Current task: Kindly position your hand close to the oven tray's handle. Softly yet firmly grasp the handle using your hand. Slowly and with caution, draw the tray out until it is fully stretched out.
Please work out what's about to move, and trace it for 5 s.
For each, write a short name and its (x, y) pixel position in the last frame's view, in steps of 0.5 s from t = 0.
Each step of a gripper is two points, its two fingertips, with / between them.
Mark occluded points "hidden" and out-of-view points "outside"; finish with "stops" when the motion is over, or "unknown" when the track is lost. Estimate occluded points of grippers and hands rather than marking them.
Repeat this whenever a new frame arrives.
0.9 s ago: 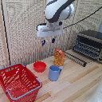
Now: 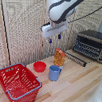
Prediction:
gripper: (60, 39)/(52, 42) (67, 36)/(59, 41) (73, 35)/(66, 40) (77, 36)/(70, 42) (79, 37)/(73, 43) (83, 41)/(77, 47) (86, 43)/(80, 49) (89, 44)/(83, 50) (91, 46)/(85, 51) (92, 47)/(86, 52) (92, 48)/(88, 51)

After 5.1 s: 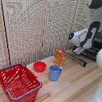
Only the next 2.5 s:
dark metal oven tray: (92, 47) (92, 47) (92, 47) (92, 47) (90, 48) (89, 49)
yellow and red food box: (60, 58) (60, 58) (60, 58) (60, 58) (59, 59) (54, 62)
gripper: (92, 47)/(88, 51) (91, 48)/(91, 48) (91, 47)/(90, 48) (88, 48)/(88, 48) (84, 49)/(84, 49) (82, 49)/(81, 50)

